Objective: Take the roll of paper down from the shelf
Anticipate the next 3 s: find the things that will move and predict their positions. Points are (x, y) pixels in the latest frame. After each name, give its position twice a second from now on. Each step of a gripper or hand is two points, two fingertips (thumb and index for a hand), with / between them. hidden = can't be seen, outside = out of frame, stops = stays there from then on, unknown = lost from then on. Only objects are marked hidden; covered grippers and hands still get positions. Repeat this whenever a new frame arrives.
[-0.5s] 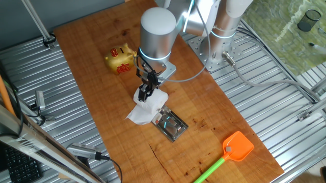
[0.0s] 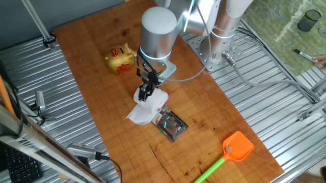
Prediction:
human hand: (315, 64)/(313, 58) (314, 63)/(313, 58) (313, 62)/(312, 58) (321, 57)/(319, 53) outside outside outside
gripper: (156, 89)/(145, 100) (156, 89)/(145, 100) (156, 89)/(145, 100) (156, 88)/(144, 101) (157, 87)/(143, 101) (155, 86)/(140, 100) (157, 83)/(139, 96)

